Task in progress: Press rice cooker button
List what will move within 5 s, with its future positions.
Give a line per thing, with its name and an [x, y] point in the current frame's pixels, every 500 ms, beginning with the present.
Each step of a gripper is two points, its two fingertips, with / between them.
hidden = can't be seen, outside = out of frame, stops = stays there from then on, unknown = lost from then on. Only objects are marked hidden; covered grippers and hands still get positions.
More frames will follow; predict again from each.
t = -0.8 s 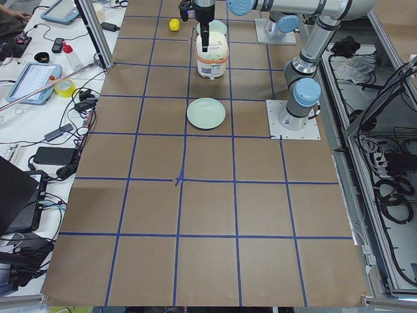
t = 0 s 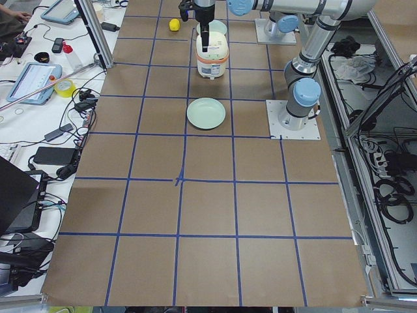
right gripper: [207, 18]/[207, 17] [207, 18]/[207, 17] [207, 18]/[207, 17] [207, 18]/[207, 17] [208, 21]/[208, 20] [210, 25]/[210, 24] [212, 29]/[212, 28] [212, 32]/[212, 31] [213, 33]/[213, 33] [212, 30]/[212, 29] [211, 27]/[211, 26]

